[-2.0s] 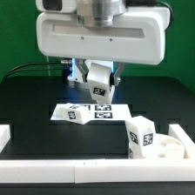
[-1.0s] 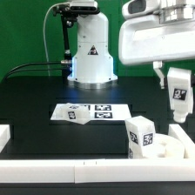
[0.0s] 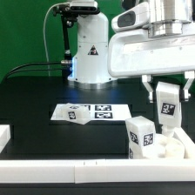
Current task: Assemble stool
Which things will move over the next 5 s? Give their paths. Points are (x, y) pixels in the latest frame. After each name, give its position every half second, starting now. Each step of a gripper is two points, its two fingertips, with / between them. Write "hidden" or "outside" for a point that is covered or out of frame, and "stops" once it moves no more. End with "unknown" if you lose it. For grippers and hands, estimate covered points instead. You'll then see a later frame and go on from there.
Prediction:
white stool leg with tags: (168, 108) (174, 120) (178, 126) (178, 128) (173, 129) stops
white stool leg with tags: (141, 137) (141, 137) (146, 138) stops
gripper: (160, 103)/(180, 102) (166, 115)/(185, 114) (171, 120)/(190, 120) (169, 121)/(189, 121) (162, 121)/(193, 120) (159, 121)/outside (148, 112)/(186, 113) (151, 111)/(190, 113) (160, 104)/(193, 100) (164, 107)/(188, 102) (169, 110)/(180, 101)

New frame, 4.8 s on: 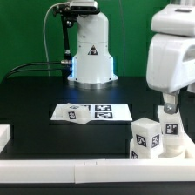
white stool leg with tags: (172, 129) (172, 129) (172, 129) (173, 128) (175, 128) (179, 128) (181, 129) (180, 130) (181, 132) (181, 134) (181, 134)
gripper: (172, 112)/(186, 103) (168, 113)/(180, 103) (174, 127)/(186, 115) (176, 124)/(183, 117) (173, 124)/(187, 121) (173, 123)/(192, 124) (173, 122)/(191, 127) (174, 121)/(189, 128) (181, 123)/(183, 130) (181, 118)/(186, 129) (178, 110)/outside

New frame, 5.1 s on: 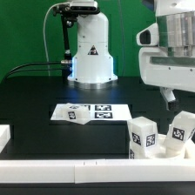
white stool leg with tags: (181, 134) (181, 134) (181, 134) (181, 134) (181, 134) (181, 134) (180, 135) (178, 135) (176, 135) (173, 135) (170, 134)
white stool leg with tags: (144, 137) (144, 137) (144, 137) (144, 137) (144, 137) (146, 138) (144, 137) (144, 137) (144, 136) (142, 136) (139, 135)
gripper: (176, 111)/outside (174, 114)/outside (171, 117)/outside (175, 120)/outside (172, 127)/(193, 117) (177, 129)/(193, 122) (173, 127)/(191, 125) (171, 125)/(191, 129) (171, 123)/(184, 131) (172, 123)/(176, 131) (177, 124)/(172, 131)

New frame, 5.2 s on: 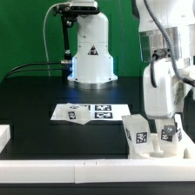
white stool leg with tags: (169, 133) (169, 133) (168, 133) (168, 133) (168, 133) (168, 133) (168, 133) (169, 133) (172, 132) (177, 131) (177, 132)
gripper: (177, 124)/(173, 131) (175, 109)/(187, 120) (167, 110)/(192, 119) (161, 107)/outside (162, 111)/outside (169, 115)/outside (161, 123)/(186, 115) (161, 130)/(184, 124) (164, 127)/(182, 126) (169, 123)/(188, 127) (171, 123)/(186, 129)

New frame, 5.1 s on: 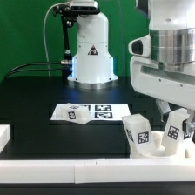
white stool leg with tags: (177, 132) (181, 135) (180, 136) (180, 136) (180, 136) (180, 136) (180, 136) (180, 136) (180, 136) (179, 136) (173, 138)
white stool leg with tags: (139, 135) (141, 134) (140, 135) (140, 135) (140, 135) (140, 135) (140, 135) (140, 135) (140, 135) (140, 134) (139, 130)
gripper: (172, 123)/(186, 129) (180, 125)/(181, 132) (179, 123)/(181, 135) (173, 114)/outside (170, 114)/outside (170, 114)/outside (175, 120)/outside (172, 122)/(193, 112) (171, 132)/(188, 118) (171, 134)/(185, 125) (167, 132)/(182, 127)

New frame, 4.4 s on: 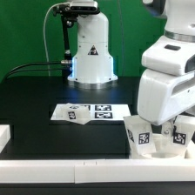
white stool leg with tags: (180, 136) (175, 138) (169, 140) (159, 140) (146, 139) (144, 138) stops
white stool leg with tags: (140, 135) (139, 131) (138, 127) (142, 125) (148, 123) (149, 123) stops
gripper: (169, 135)/(188, 123) (168, 132)/(182, 127) (159, 132)/(179, 132) (153, 130)/(174, 134) (144, 128)/(158, 136) (142, 127)/(154, 136) (120, 107)/(141, 117) (120, 108)/(142, 118) (103, 101)/(132, 107) (91, 105)/(125, 108) (85, 106)/(118, 105)

